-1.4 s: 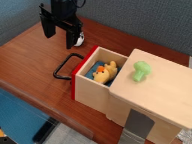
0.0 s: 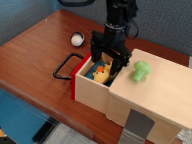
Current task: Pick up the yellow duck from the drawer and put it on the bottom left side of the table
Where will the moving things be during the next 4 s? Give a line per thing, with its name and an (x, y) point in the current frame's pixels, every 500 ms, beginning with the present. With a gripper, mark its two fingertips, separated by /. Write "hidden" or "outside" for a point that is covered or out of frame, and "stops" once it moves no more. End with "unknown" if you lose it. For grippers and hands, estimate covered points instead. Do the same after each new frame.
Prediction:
yellow plush duck: (105, 73) (98, 60) (91, 47) (80, 36) (56, 37) (34, 40) (26, 51) (20, 63) (18, 63)
black robot gripper: (96, 62)/(112, 74) (91, 51)/(104, 60) (86, 40)/(96, 46) (77, 32)/(84, 35) (53, 33)/(60, 36) (31, 38)/(39, 41) (23, 50)/(30, 53) (14, 46)/(30, 54) (12, 35)/(29, 44)

